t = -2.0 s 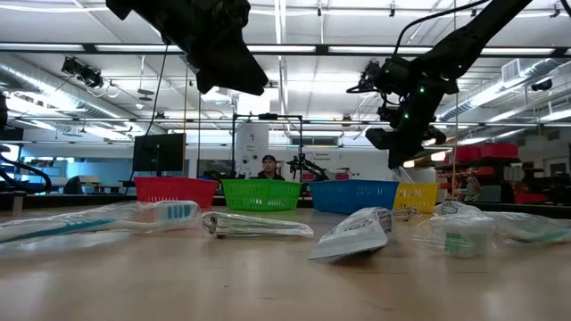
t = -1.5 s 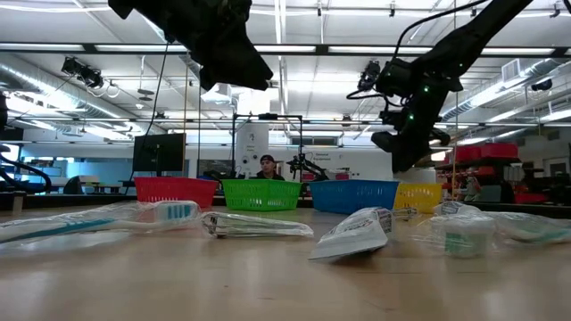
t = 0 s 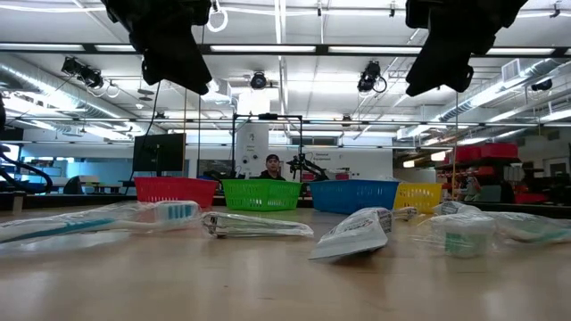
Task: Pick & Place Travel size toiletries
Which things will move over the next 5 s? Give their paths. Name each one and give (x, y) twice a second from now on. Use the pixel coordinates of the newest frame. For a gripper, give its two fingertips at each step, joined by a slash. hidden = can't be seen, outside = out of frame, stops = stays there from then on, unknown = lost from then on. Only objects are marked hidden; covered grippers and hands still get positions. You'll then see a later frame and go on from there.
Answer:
small white toothpaste tube: (458, 212) (458, 212) (458, 212) (461, 212) (463, 212) (466, 212) (469, 212) (472, 212) (488, 207) (462, 208) (432, 203)
robot's right gripper: (409, 83)/(409, 94) (451, 146)/(448, 153) (455, 166)/(458, 174) (447, 197)/(453, 209) (449, 208)/(454, 222) (443, 188)/(450, 205) (447, 159)/(457, 173) (443, 199)/(454, 206) (452, 221)/(456, 223) (437, 206)/(440, 208) (420, 201)/(420, 201)

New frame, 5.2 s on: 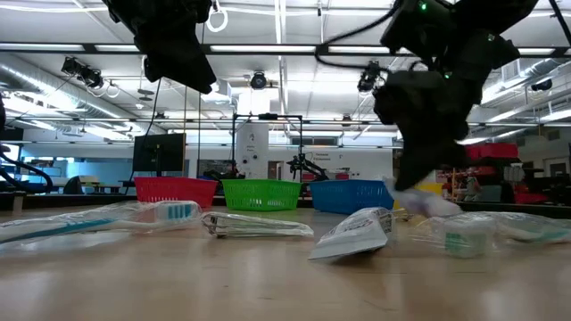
small white toothpaste tube: (422, 201) (335, 118) (293, 66) (291, 50) (290, 40) (289, 36) (283, 49) (269, 81) (220, 134) (188, 171) (181, 185)
robot's left gripper: (210, 92)/(213, 82) (224, 80)/(231, 70) (270, 58)/(275, 44) (282, 72)/(291, 50) (284, 72)/(293, 53) (290, 60)/(294, 50) (289, 62)/(292, 55) (264, 104)/(268, 100) (202, 150)/(207, 150) (179, 186)/(184, 187) (171, 195)/(178, 196)
robot's right gripper: (400, 190)/(400, 190) (311, 94)/(311, 94) (296, 43)/(296, 43) (296, 37)/(296, 37) (296, 20)/(296, 20) (296, 22)/(296, 22) (296, 26)/(296, 28) (308, 96)/(312, 103) (322, 119)/(325, 125) stops

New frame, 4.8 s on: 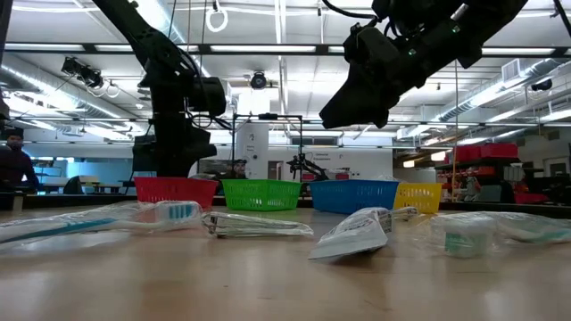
silver nail clipper: (256, 226) (256, 226) (256, 226) (256, 226) (256, 226) (256, 226) (254, 223) (255, 225) (255, 172) (255, 150) (253, 147)
robot's left gripper: (174, 193)/(180, 194) (168, 194)/(177, 196) (182, 153)/(190, 154) (206, 134)/(209, 133) (252, 91)/(250, 76) (254, 164)/(250, 158) (245, 225)/(241, 224) (242, 245)/(239, 248) (256, 183)/(258, 182) (254, 147)/(257, 148) (252, 148)/(255, 148)
robot's right gripper: (321, 117)/(324, 126) (321, 115)/(325, 127) (341, 140)/(344, 149) (350, 149)/(352, 156) (349, 148)/(351, 156) (348, 147)/(350, 155) (348, 147)/(350, 154) (348, 147)/(350, 155) (349, 148)/(351, 155) (345, 144)/(347, 152) (344, 143)/(346, 151)

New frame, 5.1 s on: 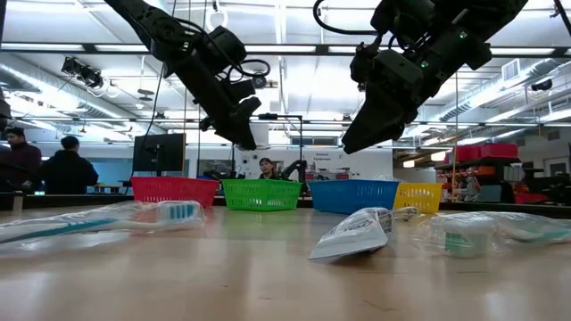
silver nail clipper: (252, 147) (257, 176) hidden hidden hidden hidden hidden hidden hidden hidden hidden
wrapped green toothbrush: (501, 232) (501, 232) (501, 232) (501, 232) (501, 232) (501, 232) (479, 229) (464, 232) (458, 233) (444, 197) (427, 152)
small white toothpaste tube: (356, 234) (356, 234) (356, 234) (356, 234) (356, 234) (356, 234) (370, 235) (336, 230) (337, 229) (317, 223) (291, 217)
robot's left gripper: (252, 148)/(255, 148) (258, 174)/(262, 174) (254, 187)/(259, 187) (255, 178)/(262, 178) (267, 138)/(272, 135) (248, 146)/(252, 141) (243, 140)/(248, 135) (246, 138)/(251, 133) (248, 137)/(253, 131) stops
robot's right gripper: (344, 143)/(346, 151) (340, 138)/(342, 146) (340, 137)/(341, 145) (382, 159)/(380, 167) (436, 149)/(422, 164) outside/(548, 161) outside/(534, 232) (510, 174)/(484, 177) (515, 244)/(491, 241) (491, 240)/(488, 239) (450, 125)/(450, 125)

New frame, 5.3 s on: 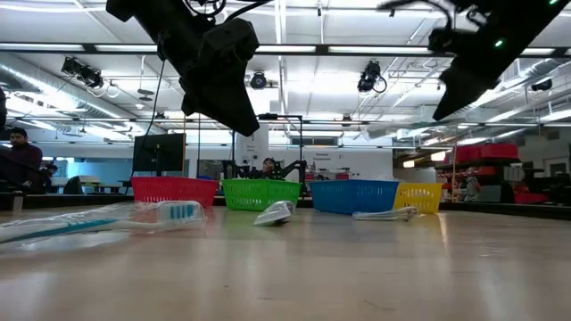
wrapped green toothbrush: (418, 125) (416, 145) (414, 166) (412, 182) stops
small white toothpaste tube: (276, 213) (276, 213) (276, 213) (276, 213) (276, 213) (276, 213) (276, 213) (286, 212) (298, 210) (304, 210) (283, 192)
robot's left gripper: (251, 135)/(257, 130) (251, 135)/(257, 130) (251, 135)/(256, 130) (251, 135)/(256, 130) (251, 135)/(256, 130) (250, 136)/(257, 129) (275, 151)/(284, 143) (271, 196)/(290, 186) (273, 225)/(295, 219) (278, 225)/(285, 227) (281, 226)/(281, 226)
robot's right gripper: (436, 116)/(436, 116) (425, 153)/(425, 153) (416, 176)/(416, 176) (413, 186)/(416, 187) (409, 184)/(416, 184) (409, 163)/(415, 164) (377, 142)/(378, 145) (368, 125)/(369, 128) (369, 133)/(370, 136) stops

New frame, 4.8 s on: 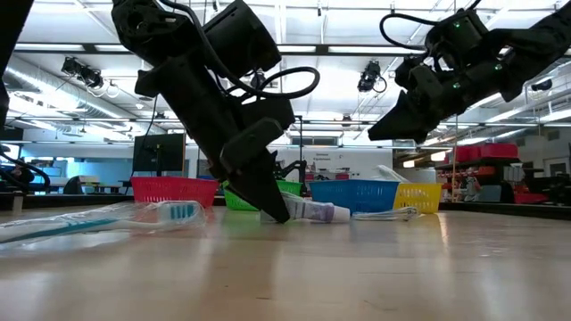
small white toothpaste tube: (304, 210) (251, 165) (206, 142) (182, 160) (175, 177) hidden hidden hidden hidden hidden hidden
silver nail clipper: (386, 214) (386, 214) (386, 214) (386, 214) (386, 214) (386, 214) (386, 214) (387, 214) (387, 213) (388, 213) (339, 152)
robot's left gripper: (280, 226)/(282, 227) (259, 195)/(260, 194) (195, 137)/(196, 137) (167, 165)/(167, 165) (167, 184)/(168, 185) (163, 185)/(168, 185) (200, 161)/(207, 161) (245, 131)/(250, 127) (246, 126)/(250, 121) (246, 126)/(250, 122) (265, 106)/(269, 100)
robot's right gripper: (369, 134)/(369, 137) (370, 136)/(371, 140) (373, 141)/(374, 145) (374, 142)/(374, 146) (373, 142)/(374, 146) (373, 142)/(374, 146) (374, 142)/(375, 146) (373, 142)/(371, 147) (385, 204)/(380, 203) (401, 229)/(397, 227) (340, 169)/(340, 170)

